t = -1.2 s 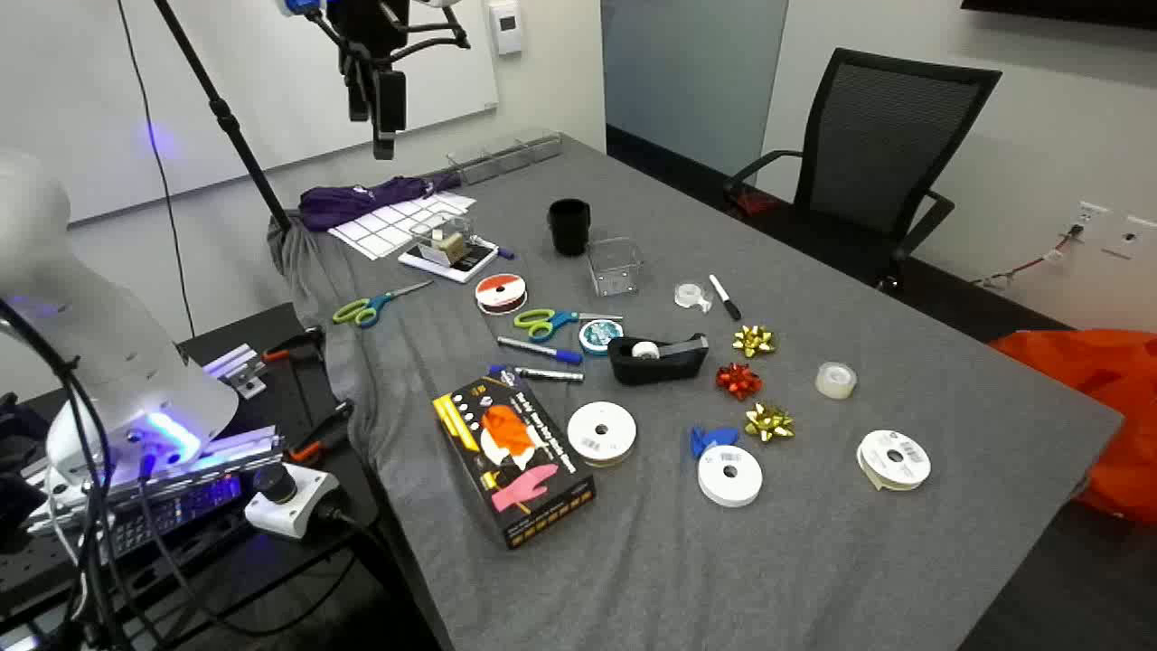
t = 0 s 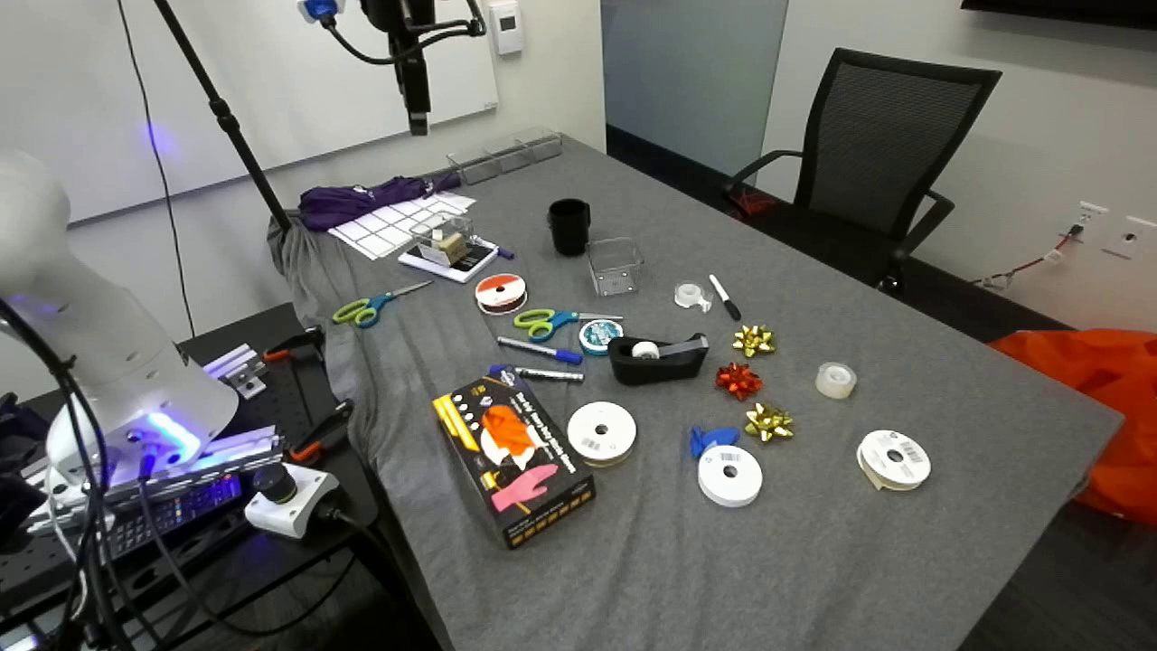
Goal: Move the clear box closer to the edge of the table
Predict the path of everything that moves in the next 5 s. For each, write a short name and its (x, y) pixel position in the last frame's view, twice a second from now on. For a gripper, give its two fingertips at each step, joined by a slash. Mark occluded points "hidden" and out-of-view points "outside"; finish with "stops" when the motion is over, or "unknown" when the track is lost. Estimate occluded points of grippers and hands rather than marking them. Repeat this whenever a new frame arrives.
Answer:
gripper: (422, 132)/(410, 95) (492, 156)/(497, 121) (523, 174)/(543, 142) (536, 185)/(563, 157) (539, 191)/(569, 164) (553, 233)/(591, 213) (560, 252)/(601, 237) (568, 270)/(608, 255) (579, 279)/(607, 269) (592, 276)/(599, 274) (597, 270)/(599, 269)

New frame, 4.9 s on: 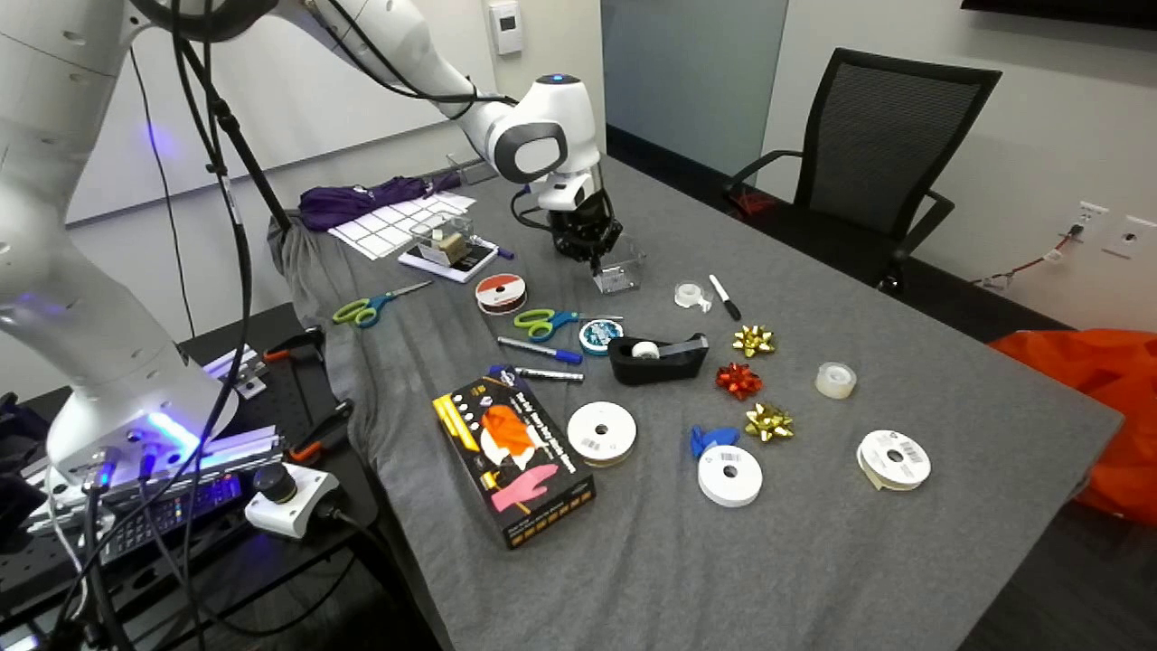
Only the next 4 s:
clear plastic box: (615, 264) (608, 249) (550, 265) (497, 280) (469, 297) (461, 310) (461, 316) (460, 321) (459, 325)
gripper: (596, 273)/(598, 272) (590, 259)/(592, 258) (546, 270)/(548, 269) (483, 290)/(485, 289) (446, 315)/(448, 314) (451, 320)/(452, 318) (448, 335)/(450, 333) (441, 348)/(456, 328) (421, 357)/(447, 322)

